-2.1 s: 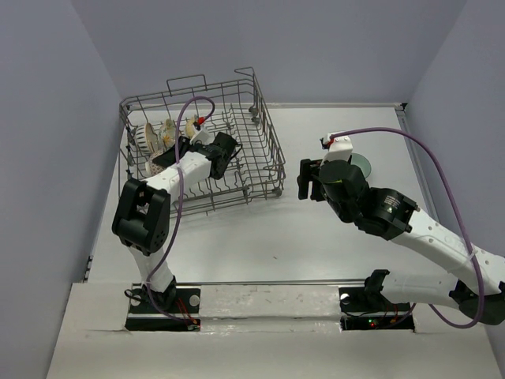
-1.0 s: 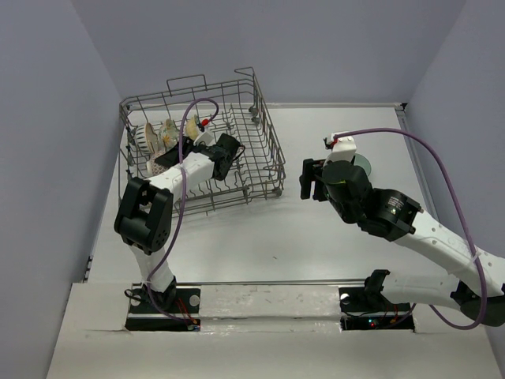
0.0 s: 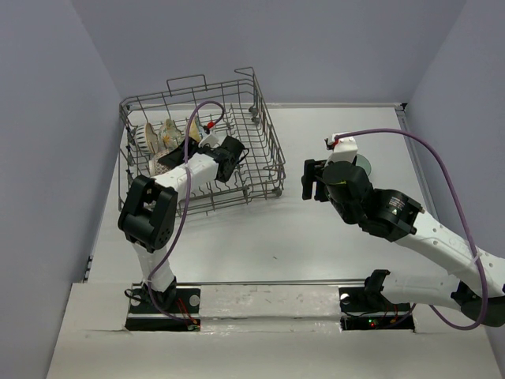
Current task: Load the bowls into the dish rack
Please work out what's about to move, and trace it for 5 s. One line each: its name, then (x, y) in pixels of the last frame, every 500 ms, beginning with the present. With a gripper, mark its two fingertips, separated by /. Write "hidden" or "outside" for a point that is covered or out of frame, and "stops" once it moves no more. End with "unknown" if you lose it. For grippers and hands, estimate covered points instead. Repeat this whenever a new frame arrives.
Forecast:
brown patterned bowl: (161, 165) (162, 166) (163, 168) (168, 175) (168, 175) (171, 176) stops
pale green bowl: (357, 167) (357, 167) (357, 167) (357, 167) (357, 167) (357, 167) (357, 167) (355, 167) (353, 167) (353, 166) (348, 154)
robot's left gripper: (160, 160)/(171, 166) (161, 161)/(172, 167) (163, 162)/(174, 169) (167, 166)/(179, 173) (165, 167)/(180, 174) (178, 162)/(195, 169) (184, 156)/(206, 160) (175, 161)/(203, 161) (183, 170)/(210, 171) stops
robot's right gripper: (303, 177)/(325, 173) (304, 177)/(327, 174) (304, 177)/(327, 174) (305, 177)/(328, 174) (306, 177)/(329, 174) (305, 176)/(328, 172) (321, 164)/(346, 165) (355, 162)/(375, 172) (362, 171)/(377, 183) (359, 175)/(363, 178) (365, 163)/(365, 163)

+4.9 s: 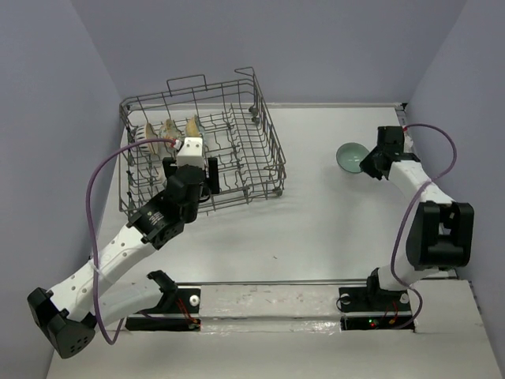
pale green bowl: (352, 158) (320, 130) (273, 133) (245, 145) (242, 143) (242, 144) (241, 145) (241, 151) hidden hidden (194, 147)
robot's left gripper: (185, 170)/(212, 171) (194, 153)/(222, 152) (200, 142)/(228, 139) (207, 143)/(234, 140) (216, 149)/(237, 147) (226, 146)/(230, 146) (226, 145)/(228, 145) (224, 149)/(226, 149) (201, 138)/(203, 138) (190, 144)/(192, 144) (184, 145)/(185, 145)
robot's right gripper: (364, 168)/(364, 168) (332, 134)/(332, 134) (285, 133)/(285, 133) (262, 143)/(262, 143) (258, 140)/(258, 140) (259, 141)/(259, 141) (259, 142)/(259, 142) (254, 141)/(268, 140) (298, 138)/(315, 138) (308, 161)/(326, 160) (309, 167)/(327, 166)

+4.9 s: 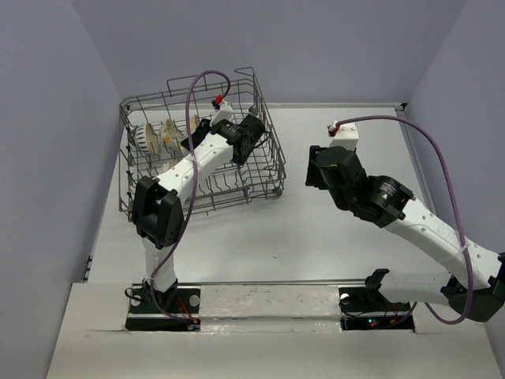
pale green bowl: (194, 145) (194, 150) (195, 152) (197, 154) (200, 156) (201, 157) (202, 158) (203, 159) (205, 160) (207, 162) (211, 169)
robot's left gripper: (184, 143)/(186, 144) (186, 148)/(187, 149) (188, 150)/(189, 151) (191, 151)/(192, 152) (194, 152)/(195, 153) (196, 152)/(201, 154) (196, 152)/(203, 156) (199, 154)/(207, 158) (201, 156)/(208, 160) (204, 158)/(211, 161) (207, 160)/(214, 164)

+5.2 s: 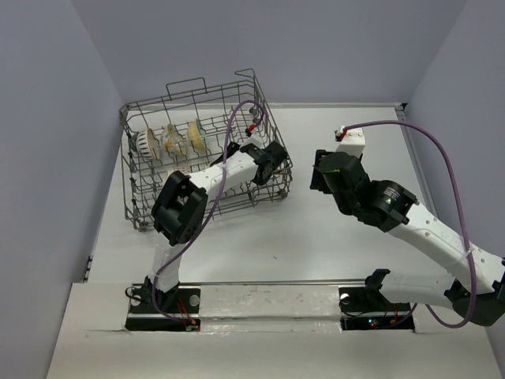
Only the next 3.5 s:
robot's left gripper: (212, 166)/(220, 170) (210, 167)/(222, 172) (209, 163)/(224, 169) (215, 157)/(232, 162) (216, 147)/(238, 151) (216, 142)/(247, 149) (212, 130)/(243, 134) (186, 50)/(219, 46)
robot's right gripper: (315, 170)/(333, 170) (314, 170)/(332, 170) (313, 169)/(331, 169) (313, 169)/(331, 169) (313, 166)/(331, 166) (306, 160)/(336, 160) (313, 137)/(344, 139) (355, 59)/(381, 70)

